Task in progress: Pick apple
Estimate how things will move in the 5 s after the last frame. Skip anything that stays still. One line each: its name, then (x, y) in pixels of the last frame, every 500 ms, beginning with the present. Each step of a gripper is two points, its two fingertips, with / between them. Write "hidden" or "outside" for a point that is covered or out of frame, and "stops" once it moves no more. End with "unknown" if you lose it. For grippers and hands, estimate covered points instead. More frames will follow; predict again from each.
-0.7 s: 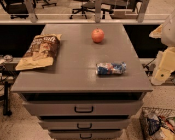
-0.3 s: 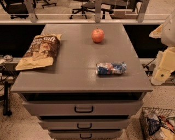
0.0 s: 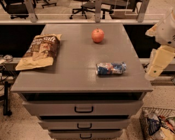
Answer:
red apple: (98, 36) (98, 36) (98, 36) (98, 36) (98, 36) (98, 36) (98, 36) (98, 36) (99, 35) (100, 33) (103, 30)
robot gripper: (149, 78)/(147, 33) (133, 66)/(137, 28) (127, 61)/(133, 27) (123, 59)/(131, 26) (116, 53)/(128, 24) (106, 47)/(120, 23) (95, 43)/(112, 24) (94, 42)/(109, 26) (94, 40)/(106, 29) (96, 38)/(104, 29) (98, 36)/(107, 26)

